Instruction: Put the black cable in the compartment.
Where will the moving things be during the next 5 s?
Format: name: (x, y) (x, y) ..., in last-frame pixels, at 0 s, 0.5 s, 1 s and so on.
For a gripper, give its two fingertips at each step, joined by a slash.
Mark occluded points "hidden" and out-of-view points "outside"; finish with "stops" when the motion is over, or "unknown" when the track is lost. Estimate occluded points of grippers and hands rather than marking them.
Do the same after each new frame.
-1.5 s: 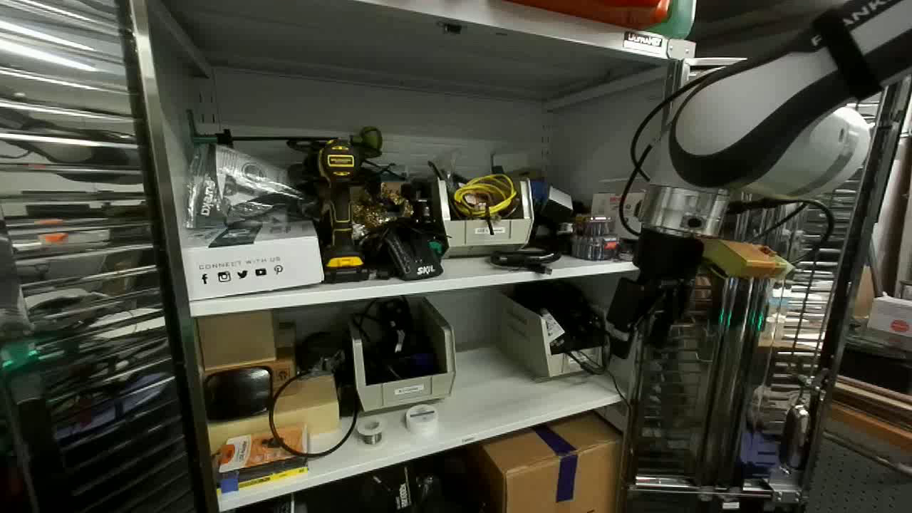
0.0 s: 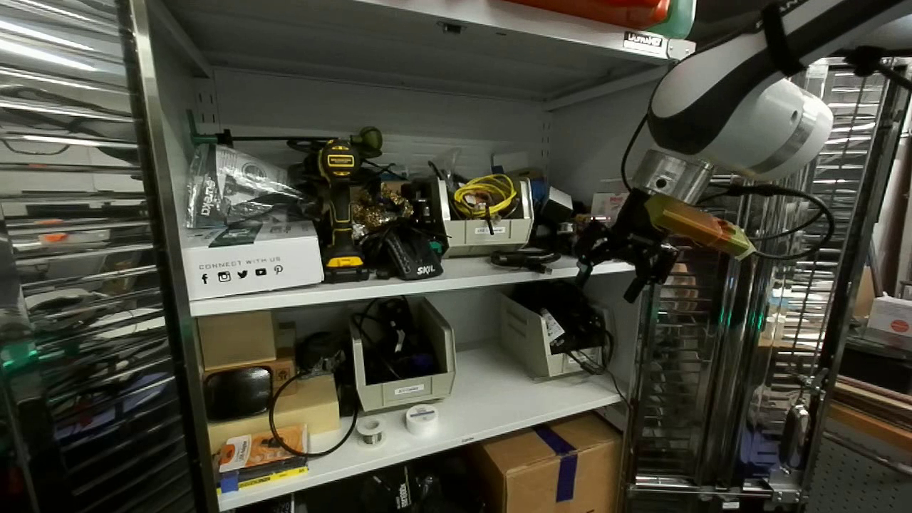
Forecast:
coiled black cable: (523, 259) (523, 259) (523, 259) (523, 259) (521, 259) (520, 260) (519, 261) (516, 244) (510, 207) (504, 169) (494, 171)
gripper: (625, 301)/(579, 288) (619, 270)/(573, 252) (592, 263)/(550, 245) (575, 261)/(536, 245) (562, 264)/(542, 258) (552, 264)/(546, 263) (546, 267)/(540, 266) (558, 257)/(552, 255) (569, 204)/(563, 201) (546, 169)/(541, 167) (524, 172)/(519, 170)

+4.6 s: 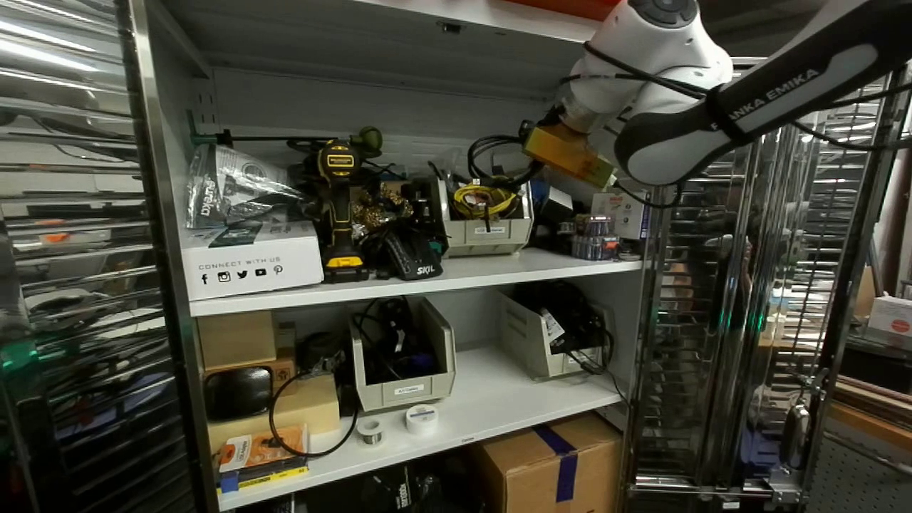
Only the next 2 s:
coiled black cable: (503, 161) (492, 173) (482, 185) stops
gripper: (536, 168)/(531, 166) (523, 174)/(519, 172) (508, 183)/(503, 181) (523, 180)/(497, 174) (534, 201)/(492, 191)

